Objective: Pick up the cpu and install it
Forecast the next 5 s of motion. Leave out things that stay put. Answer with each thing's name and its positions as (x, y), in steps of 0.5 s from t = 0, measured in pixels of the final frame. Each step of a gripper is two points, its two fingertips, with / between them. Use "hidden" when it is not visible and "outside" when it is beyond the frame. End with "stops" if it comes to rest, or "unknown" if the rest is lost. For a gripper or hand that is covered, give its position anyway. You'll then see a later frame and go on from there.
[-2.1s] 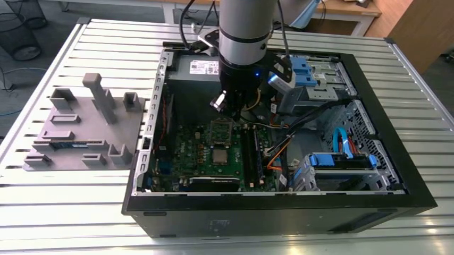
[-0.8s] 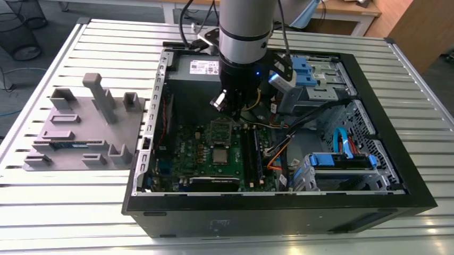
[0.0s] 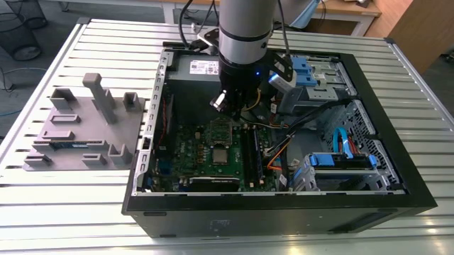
metal CPU socket load plate: (221, 133) (220, 133) (220, 134) (220, 134) (220, 135) (220, 136) (220, 137) (220, 138) (220, 146) (220, 156) (220, 156)
gripper: (237, 120)/(237, 120) (237, 121)/(237, 121) (236, 122)/(236, 122) (235, 123)/(234, 124) (234, 125)/(234, 125) (234, 127)/(234, 127) (234, 128)/(233, 128) (233, 129)/(233, 129) stops

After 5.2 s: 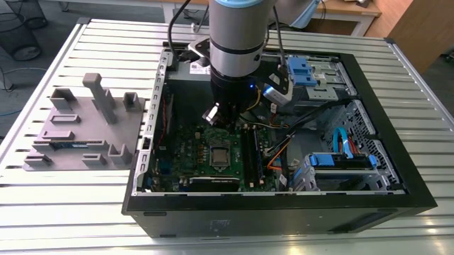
gripper: (232, 132)/(232, 132) (232, 132)/(232, 132) (233, 132)/(233, 132) (233, 133)/(233, 133) (233, 133)/(233, 133) (233, 133)/(233, 134) (233, 133)/(233, 134) (233, 133)/(233, 134) (232, 136)/(232, 136) (231, 139)/(230, 139) (230, 142)/(230, 142)

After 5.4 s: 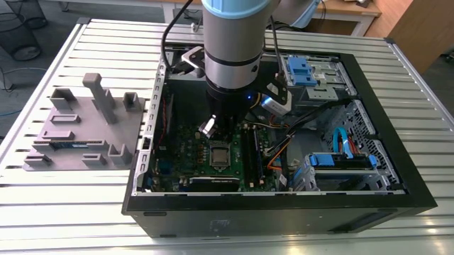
gripper: (230, 142)/(230, 142) (230, 143)/(230, 143) (230, 142)/(230, 143) (230, 141)/(230, 141) (230, 139)/(230, 139) (230, 136)/(230, 136) (230, 132)/(230, 132) (230, 130)/(230, 131) (232, 128)/(232, 128) (236, 127)/(236, 127) (239, 124)/(239, 125)

